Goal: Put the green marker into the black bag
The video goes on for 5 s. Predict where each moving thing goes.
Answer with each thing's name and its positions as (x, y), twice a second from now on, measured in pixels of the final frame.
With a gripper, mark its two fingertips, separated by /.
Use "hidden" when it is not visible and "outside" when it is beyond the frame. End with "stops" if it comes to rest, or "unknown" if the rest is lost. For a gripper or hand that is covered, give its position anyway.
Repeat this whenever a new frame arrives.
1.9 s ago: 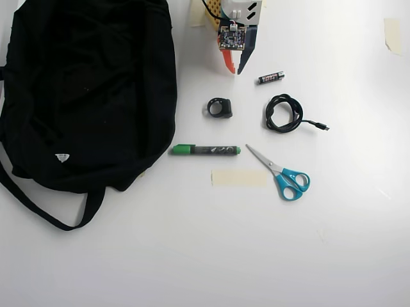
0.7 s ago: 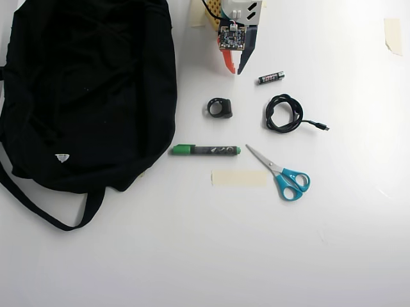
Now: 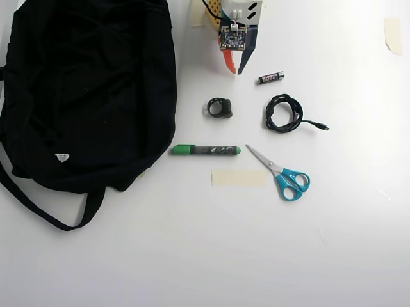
gripper: (238, 73)/(238, 73) (238, 74)/(238, 74) (243, 86)/(243, 86) (251, 97)/(251, 97) (261, 126)/(261, 126) (264, 166)/(264, 166) (268, 186)/(268, 186) (268, 186)/(268, 186) (261, 186)/(261, 186) (249, 157)/(249, 157) (245, 128)/(245, 128)

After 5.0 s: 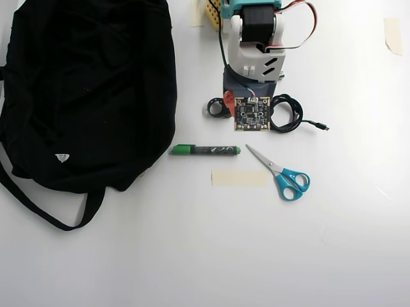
gripper: (245, 128)/(245, 128) (245, 127)/(245, 127) (245, 127)/(245, 127) (253, 127)/(253, 127) (247, 133)/(247, 133) (239, 138)/(239, 138) (231, 132)/(231, 132) (229, 145)/(229, 145) (229, 149)/(218, 148) (228, 151)/(216, 148) (224, 160)/(212, 157)

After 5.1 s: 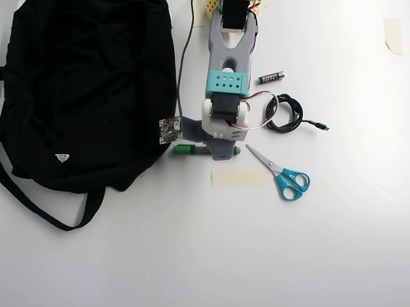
gripper: (223, 160)/(210, 157) (218, 159)/(194, 153) (220, 159)/(196, 153) (221, 164)/(198, 159) (220, 164)/(197, 158) (215, 166)/(193, 160) (215, 166)/(193, 160) (215, 166)/(193, 161) (214, 163)/(203, 160) (215, 159)/(205, 157) (215, 159)/(205, 156)

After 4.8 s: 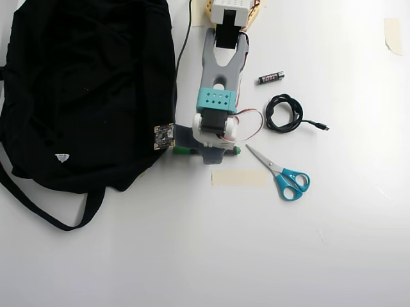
green marker: (206, 150) (206, 150) (207, 150) (207, 150) (207, 151) (208, 150) (209, 152) (209, 155) (221, 157) (228, 135) (232, 105)
gripper: (215, 159)/(205, 156) (215, 159)/(205, 156) (216, 157)/(211, 156) (216, 157)/(212, 156) (216, 157)/(212, 156) (218, 155)/(214, 154) (218, 159)/(214, 158) (220, 161)/(216, 160) (230, 160)/(225, 161) (238, 140)/(233, 142) (243, 105)/(239, 108)

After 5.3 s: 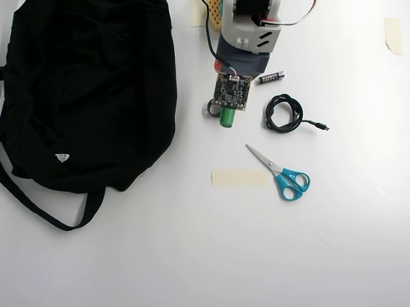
green marker: (233, 87) (182, 66) (116, 20) (105, 49) (107, 68) stops
gripper: (238, 92)/(233, 94) (185, 74)/(180, 74) (118, 33)/(113, 29) (92, 44)/(89, 40) (151, 91)/(128, 85) (226, 97)/(226, 97) (236, 63)/(236, 63) (236, 67)/(236, 67) (246, 67)/(246, 67) (243, 71)/(243, 71) (240, 71)/(240, 71)

